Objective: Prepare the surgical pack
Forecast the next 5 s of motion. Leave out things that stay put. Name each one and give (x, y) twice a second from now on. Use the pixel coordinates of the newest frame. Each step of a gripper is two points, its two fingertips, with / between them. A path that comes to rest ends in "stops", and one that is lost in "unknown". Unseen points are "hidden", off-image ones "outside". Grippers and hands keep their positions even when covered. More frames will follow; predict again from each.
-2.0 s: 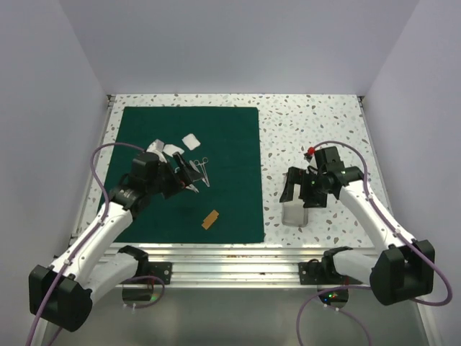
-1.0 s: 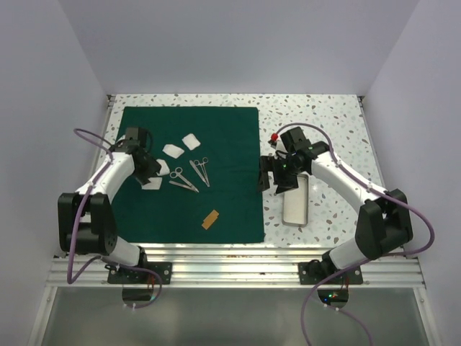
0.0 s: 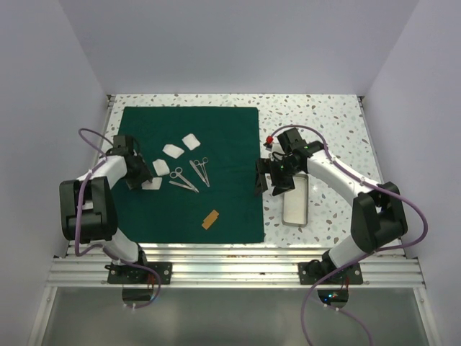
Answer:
white gauze pad: (152, 183) (152, 183) (152, 182) (152, 181) (152, 180) (152, 180) (151, 178) (149, 171) (157, 161) (159, 160) (163, 161)
robot's left gripper: (142, 186)/(150, 181) (139, 186)/(148, 182) (139, 190)/(147, 186) (140, 187)/(144, 185) (138, 184)/(144, 181) (141, 183)/(146, 180) (144, 181)/(144, 181) (143, 168)/(143, 168) (152, 156)/(152, 156) (156, 154)/(156, 154) (162, 155)/(162, 155)

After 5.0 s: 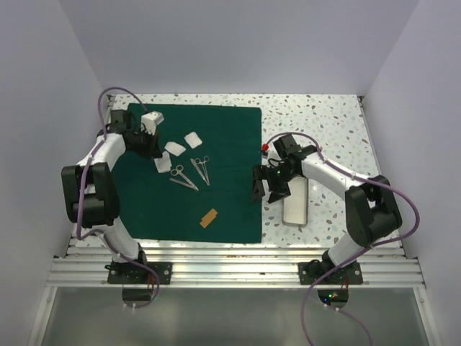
robot's left gripper: (162, 156)/(162, 156) (162, 158)/(162, 158) (160, 159)/(160, 159) (160, 160)/(160, 160) (158, 160)/(158, 160) (158, 158)/(158, 158) (156, 156)/(158, 156) (128, 151)/(150, 150) (139, 156)/(163, 154) (161, 167)/(178, 165) (163, 166)/(174, 165)

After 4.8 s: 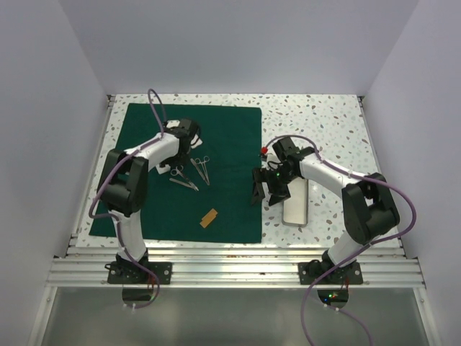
white gauze pad: (162, 165) (162, 165) (162, 165) (161, 165) (160, 165) (169, 163) (194, 170) (214, 182) (220, 186) (222, 187) (258, 186)
white gauze pad: (162, 165) (162, 165) (162, 165) (161, 165) (160, 165) (169, 163) (194, 170) (214, 182) (220, 186) (222, 187) (258, 186)
robot's left gripper: (162, 166)/(176, 164) (160, 167)/(169, 166) (162, 168)/(171, 167) (161, 167)/(167, 166) (166, 166)/(166, 166) (171, 165)/(171, 165) (197, 175)/(197, 175) (217, 184)/(217, 184) (220, 187)/(220, 187) (221, 188)/(221, 188) (203, 178)/(221, 183)
robot's right gripper: (252, 204)/(268, 204) (252, 205)/(269, 205) (252, 205)/(269, 205) (252, 205)/(269, 205) (252, 205)/(269, 205) (249, 196)/(265, 197) (231, 166)/(247, 175) (216, 175)/(232, 184) (218, 183)/(229, 192) (222, 186)/(222, 187) (248, 186)/(249, 186)

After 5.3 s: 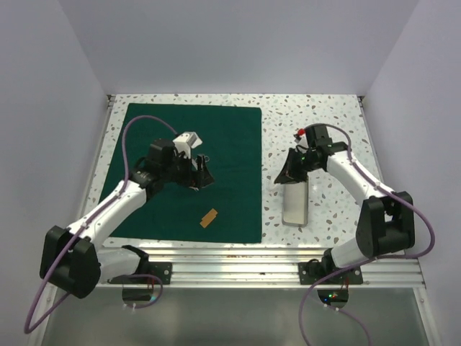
white gauze pad: (278, 185) (292, 190) (292, 191) (300, 185) (302, 187) (301, 188) (300, 189) (298, 189) stops
white gauze pad: (278, 185) (292, 190) (292, 191) (300, 185) (302, 187) (301, 188) (300, 189) (298, 189) stops
robot's left gripper: (196, 177)/(213, 180) (185, 178)/(200, 177) (180, 176)/(197, 174) (176, 174)/(194, 172) (175, 175)/(193, 173) (174, 179)/(192, 177) (173, 180)/(191, 177) (171, 182)/(190, 179) (162, 172)/(184, 168) (164, 154)/(176, 151) (162, 149)/(172, 145)
robot's right gripper: (276, 182)/(276, 182) (292, 190)/(292, 190) (292, 189)/(293, 189) (302, 184)/(302, 184) (304, 184)/(304, 184) (302, 189)/(302, 189) (302, 185)/(303, 185) (296, 187)/(303, 186) (284, 178)/(306, 178) (276, 184)/(292, 185) (275, 183)/(290, 184)

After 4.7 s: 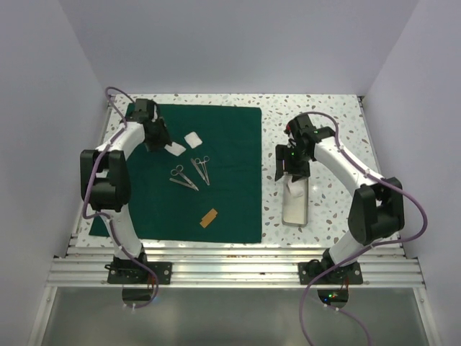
white gauze pad: (175, 149) (175, 149) (175, 149) (175, 149) (176, 149) (189, 137) stops
robot's left gripper: (161, 149)/(171, 145) (164, 147)/(172, 142) (166, 147)/(172, 143) (166, 147)/(170, 145) (169, 147)/(169, 147) (185, 134)/(185, 134) (192, 132)/(192, 132) (192, 130)/(192, 130) (191, 135)/(191, 135) stops

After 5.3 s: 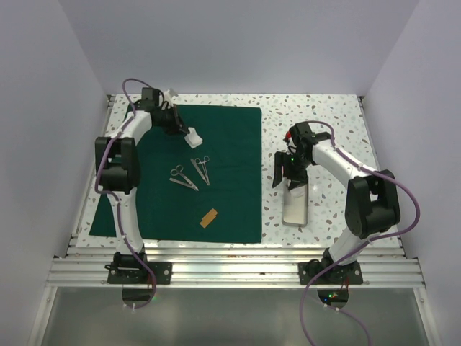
robot's left gripper: (189, 132)/(189, 132) (189, 136)/(189, 136) (188, 139)/(188, 139) (188, 139)/(188, 139) (188, 137)/(189, 137) (182, 136)/(190, 133) (173, 141)/(186, 135) (187, 147)/(196, 140) (191, 145)/(197, 139) (193, 142)/(196, 139) (194, 142)/(194, 142)

